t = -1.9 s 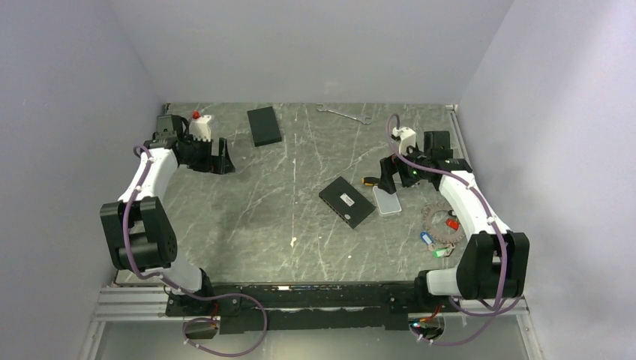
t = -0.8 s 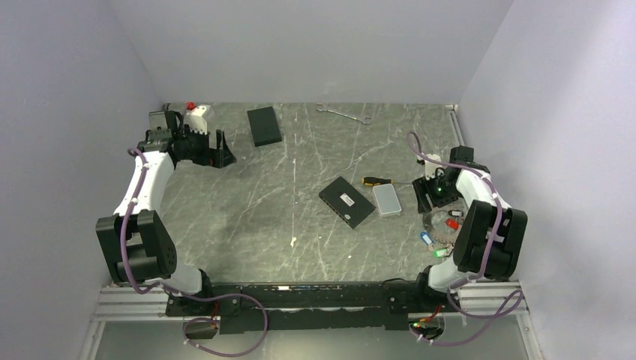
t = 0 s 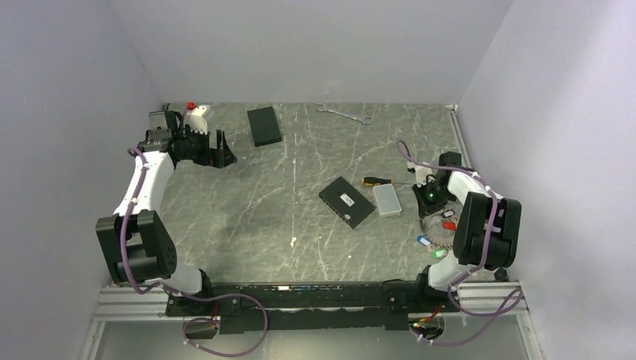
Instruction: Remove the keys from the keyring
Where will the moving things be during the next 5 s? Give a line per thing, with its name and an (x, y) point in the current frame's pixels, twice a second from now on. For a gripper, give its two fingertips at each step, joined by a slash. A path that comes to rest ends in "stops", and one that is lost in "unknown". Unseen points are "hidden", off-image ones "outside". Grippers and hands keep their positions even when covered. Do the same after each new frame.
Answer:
large metal keyring with tagged keys: (439, 230) (429, 214) (407, 174) (383, 146) (350, 145) (338, 143) (324, 144) (302, 146) (304, 160) (309, 177) (311, 182)
robot's left gripper: (216, 155)/(237, 159) (218, 155)/(238, 160) (218, 149)/(237, 155) (252, 129)/(267, 141) (307, 128)/(320, 140) (330, 135)/(340, 147) (329, 141)/(329, 141) (296, 141)/(296, 141) (299, 162)/(299, 162) (306, 177)/(306, 177) (309, 179)/(309, 179)
robot's right gripper: (421, 216)/(422, 215) (421, 190)/(422, 190) (423, 147)/(423, 147) (396, 118)/(396, 118) (359, 118)/(359, 118) (345, 122)/(345, 122) (337, 118)/(348, 123) (356, 117)/(372, 117) (340, 158)/(348, 139) (329, 179)/(331, 160) (318, 188)/(318, 181)

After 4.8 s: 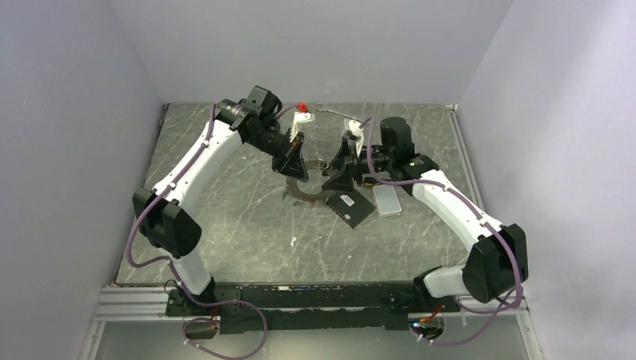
large metal keyring with tagged keys: (310, 182) (312, 183) (318, 171) stops
robot's left gripper: (308, 179)/(308, 179) (308, 174)/(308, 178) (278, 155)/(281, 166) (286, 173)/(285, 183) (295, 179)/(293, 187) (297, 184)/(294, 195) (295, 190)/(294, 193) (294, 182)/(293, 190) (296, 174)/(296, 181) (296, 170)/(297, 178) (299, 175)/(298, 181)
robot's right gripper: (322, 186)/(322, 174) (319, 183)/(319, 182) (324, 171)/(324, 170) stops

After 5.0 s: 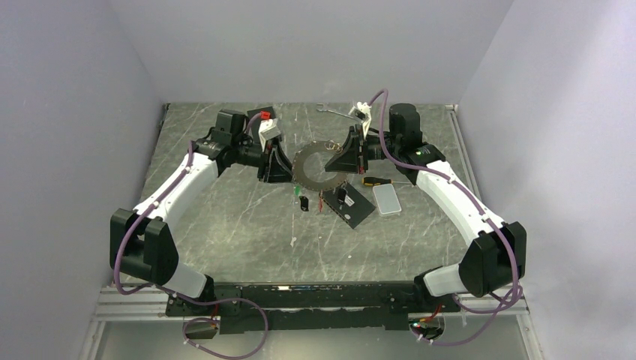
large metal keyring with tagged keys: (320, 168) (325, 166) (326, 169) (325, 175) (322, 178) (314, 188) (289, 200) (280, 199) (286, 203) stops
robot's left gripper: (299, 175)/(298, 180) (294, 180)/(294, 180) (289, 180)/(289, 180) (288, 178)/(288, 178) (291, 174)/(291, 174) (288, 194)/(288, 194) stops
robot's right gripper: (325, 167)/(325, 166) (330, 165)/(330, 164) (331, 169)/(331, 168) (331, 176)/(331, 175) (330, 180)/(331, 177) (321, 181)/(322, 177) (319, 181)/(322, 174) (304, 190)/(306, 180) (298, 196)/(300, 187) (291, 192)/(292, 183) (291, 190)/(291, 188)

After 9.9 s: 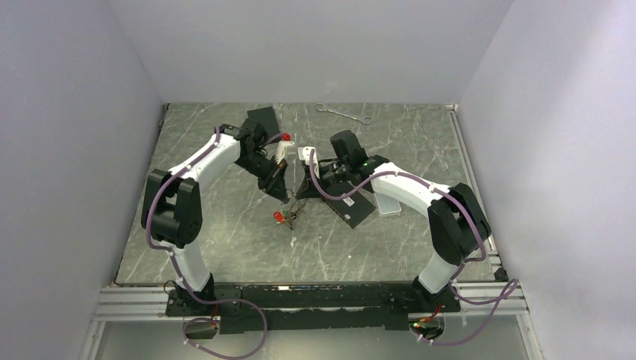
large metal keyring with tagged keys: (293, 210) (291, 211) (291, 211) (291, 212) (292, 206) (291, 199) (288, 195) stops
robot's left gripper: (288, 200)/(288, 200) (287, 198)/(287, 198) (286, 199)/(286, 199) (288, 197)/(288, 197) (289, 194)/(289, 194) (286, 189)/(286, 189) (282, 184)/(282, 184) (285, 187)/(285, 187) (285, 188)/(285, 188) (282, 186)/(282, 186) (280, 182)/(280, 182)
robot's right gripper: (296, 198)/(295, 198) (294, 198)/(294, 197) (293, 197)/(293, 196) (295, 197)/(294, 191) (307, 183)/(309, 171) (300, 190)/(303, 182) (291, 184)/(295, 178) (287, 186)/(290, 180) (286, 184)/(287, 182) stops

